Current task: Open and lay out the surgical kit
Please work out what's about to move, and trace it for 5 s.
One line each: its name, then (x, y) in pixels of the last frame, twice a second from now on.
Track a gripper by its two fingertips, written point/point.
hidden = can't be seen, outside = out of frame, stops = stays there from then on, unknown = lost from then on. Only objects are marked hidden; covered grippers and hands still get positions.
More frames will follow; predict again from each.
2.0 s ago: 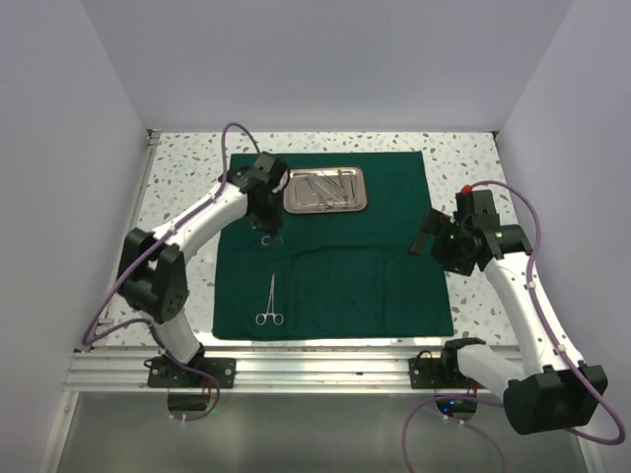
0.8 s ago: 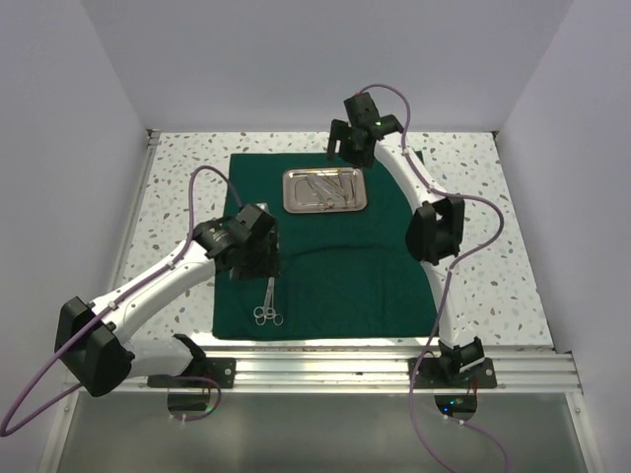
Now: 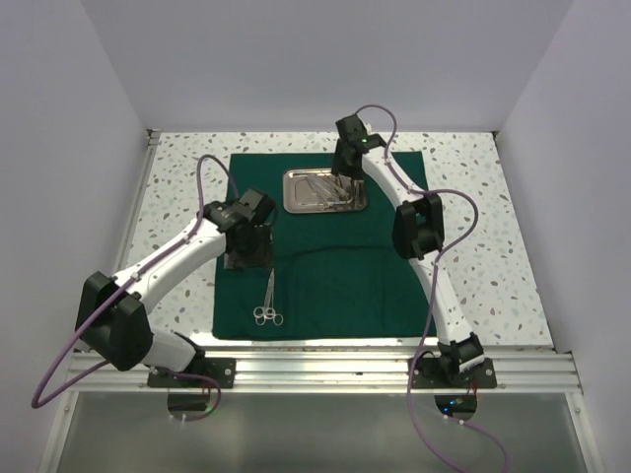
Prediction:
thin steel tweezers: (342, 186) (345, 188) (347, 188) (353, 186) (378, 215) (405, 297) stops
broad steel tweezers: (333, 185) (333, 185) (333, 185) (333, 186) (334, 186) (334, 186) (334, 186) (334, 186) (331, 188) (324, 181) (346, 218)
robot's left gripper: (243, 270)/(266, 268) (238, 267)/(259, 266) (236, 267)/(257, 266) (224, 261)/(257, 259) (238, 238)/(273, 235) (294, 181)/(322, 179) (316, 186)/(335, 182) (321, 178)/(339, 174) (328, 175)/(330, 174) (324, 171)/(324, 171) (343, 179)/(343, 179)
robot's right gripper: (338, 175)/(352, 178) (337, 181)/(346, 181) (343, 182)/(344, 182) (353, 170)/(353, 170) (380, 211)/(380, 211) (402, 284)/(403, 284) (390, 283)/(424, 287) (390, 272)/(425, 276) (389, 276)/(424, 277) (385, 259)/(421, 260) (417, 223)/(459, 233)

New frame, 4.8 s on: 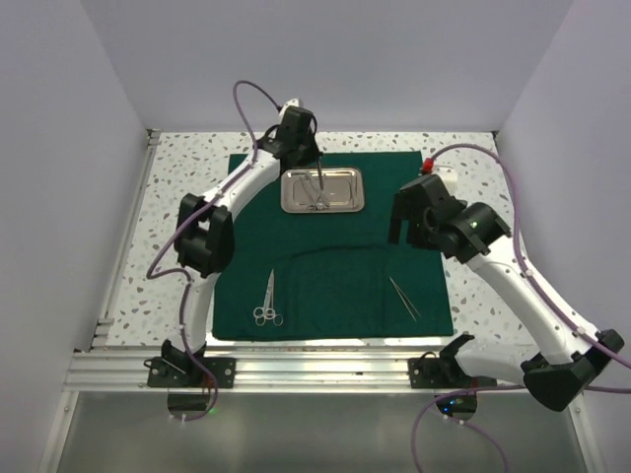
broad steel tweezers: (319, 171) (379, 275) (397, 303) (400, 309) stops
slender steel tweezers: (352, 190) (352, 190) (352, 190) (352, 190) (352, 190) (352, 190) (351, 190) (349, 191) (346, 191) hidden (418, 318)
robot's left gripper: (319, 157)/(319, 157) (378, 249)/(378, 249) (388, 289)/(405, 286) (363, 217)/(377, 214) (339, 178)/(353, 178) (341, 186)/(356, 188) (343, 189)/(352, 190) (347, 195)/(349, 195) (346, 198)/(346, 198) (351, 207)/(351, 207) (410, 302)/(411, 302)
robot's right gripper: (397, 233)/(437, 238) (428, 218)/(470, 233) (454, 229)/(495, 244) (443, 229)/(484, 244) (424, 227)/(463, 244) (418, 228)/(457, 244) (420, 229)/(461, 243) (427, 231)/(468, 245) (430, 235)/(472, 247) (430, 231)/(473, 242) (445, 231)/(488, 243)

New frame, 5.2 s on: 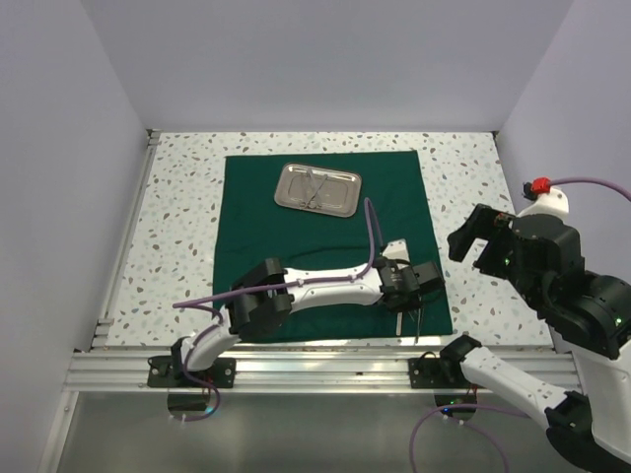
steel scissors: (309, 193) (309, 193) (309, 193) (309, 193) (309, 193) (310, 193) (312, 193) (312, 193) (311, 193) (285, 190) (284, 188)
robot's left gripper: (402, 305)/(411, 303) (348, 217)/(360, 214) (296, 168)/(307, 167) (291, 183)/(301, 182) (295, 184)/(304, 184) (301, 187)/(309, 187) (307, 188)/(316, 188) (306, 195)/(314, 195) (304, 193)/(312, 193) (277, 196)/(284, 195) (283, 196)/(283, 196)
robot's right gripper: (451, 234)/(493, 246) (436, 233)/(477, 245) (420, 233)/(458, 251) (414, 231)/(450, 252) (414, 238)/(450, 258) (418, 245)/(454, 265) (420, 250)/(459, 266) (424, 251)/(465, 263) (424, 247)/(466, 254) (422, 243)/(464, 247) (423, 242)/(465, 248)

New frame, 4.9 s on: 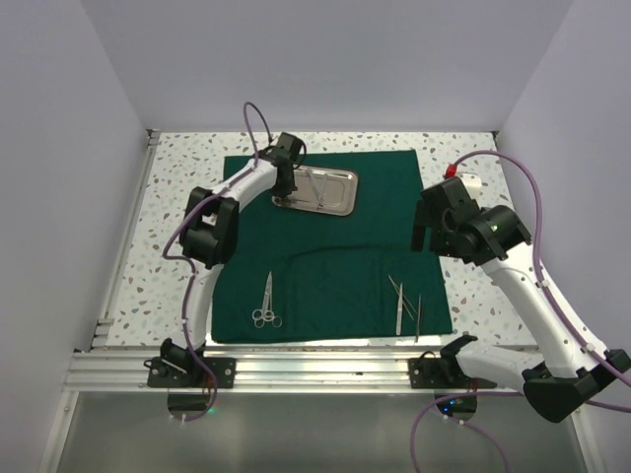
steel scissors: (284, 189) (284, 177) (273, 238) (258, 285) stops
steel scalpel handle: (315, 187) (315, 187) (315, 187) (315, 187) (315, 187) (315, 187) (315, 188) (306, 192) (320, 195) (333, 207) (330, 275)
robot's left gripper: (283, 196)/(283, 196) (284, 183)/(284, 183) (273, 232)/(273, 232) (253, 284)/(265, 284) (277, 230)/(293, 230) (261, 241)/(274, 240) (249, 243)/(262, 242) (243, 246)/(256, 245) (244, 245)/(255, 244) (244, 234)/(259, 234) (276, 196)/(288, 194)
robot's right gripper: (423, 242)/(465, 248) (418, 240)/(459, 245) (384, 202)/(422, 208) (330, 163)/(363, 170) (317, 173)/(343, 180) (313, 199)/(329, 202) (321, 202)/(325, 203) (319, 206)/(319, 206) (321, 204)/(321, 204) (329, 209)/(329, 209) (331, 311)/(331, 311)

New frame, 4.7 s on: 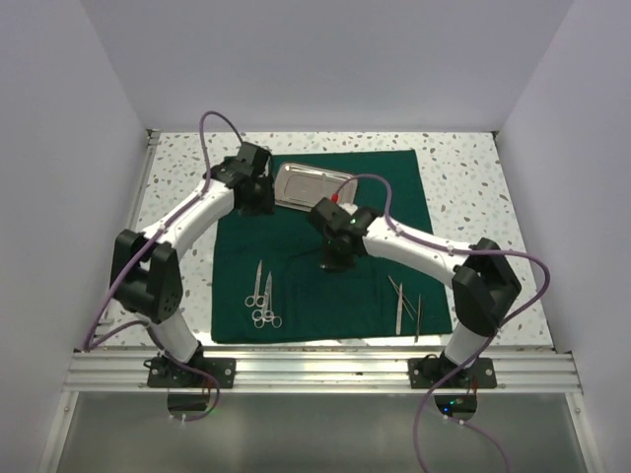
steel scalpel handle: (332, 261) (327, 288) (324, 303) stops
steel scalpel handle: (323, 191) (323, 191) (323, 191) (323, 192) (323, 193) (323, 193) (320, 194) (326, 234) (332, 280) (336, 305) (336, 305)
robot's left gripper: (258, 214)/(272, 213) (288, 192)/(299, 191) (323, 192)/(334, 192) (324, 202)/(333, 203) (321, 204)/(328, 205) (323, 205)/(323, 205) (319, 203)/(319, 203) (330, 239)/(330, 239) (334, 313)/(334, 313) (309, 283)/(329, 282) (281, 181)/(296, 177)
robot's right gripper: (330, 269)/(330, 269) (315, 315)/(348, 316) (357, 273)/(397, 278) (383, 275)/(423, 282) (388, 273)/(427, 280) (391, 271)/(430, 279) (396, 257)/(436, 267) (402, 258)/(443, 266) (415, 265)/(454, 270) (399, 258)/(439, 264) (383, 257)/(421, 269)

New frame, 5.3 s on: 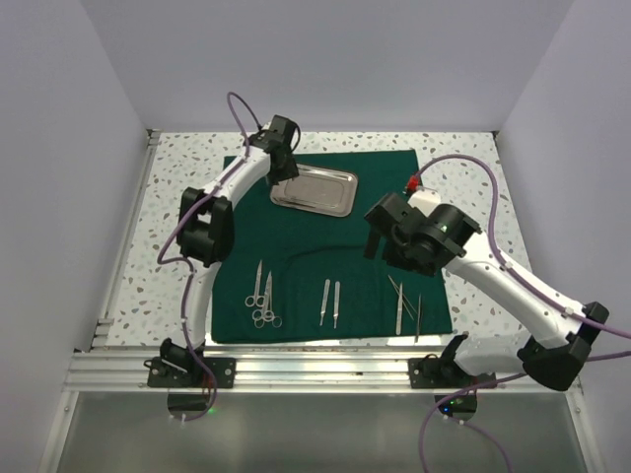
steel scalpel handle: (299, 202) (299, 202) (299, 202) (298, 202) (297, 199) (295, 192) (304, 187) (314, 161) stops
robot's left gripper: (279, 183)/(292, 179) (273, 197)/(284, 193) (273, 198)/(284, 193) (278, 197)/(288, 192) (284, 187)/(287, 186) (290, 178)/(290, 178) (303, 174)/(303, 174) (309, 142)/(309, 142) (294, 153)/(301, 152) (302, 154)/(315, 152) (314, 138)/(329, 132)
robot's right gripper: (374, 252)/(414, 264) (366, 248)/(405, 255) (373, 251)/(412, 258) (377, 246)/(415, 253) (382, 241)/(420, 247) (389, 234)/(426, 241) (387, 236)/(424, 243) (391, 238)/(428, 248) (395, 240)/(432, 252) (395, 242)/(432, 253) (387, 263)/(423, 267)

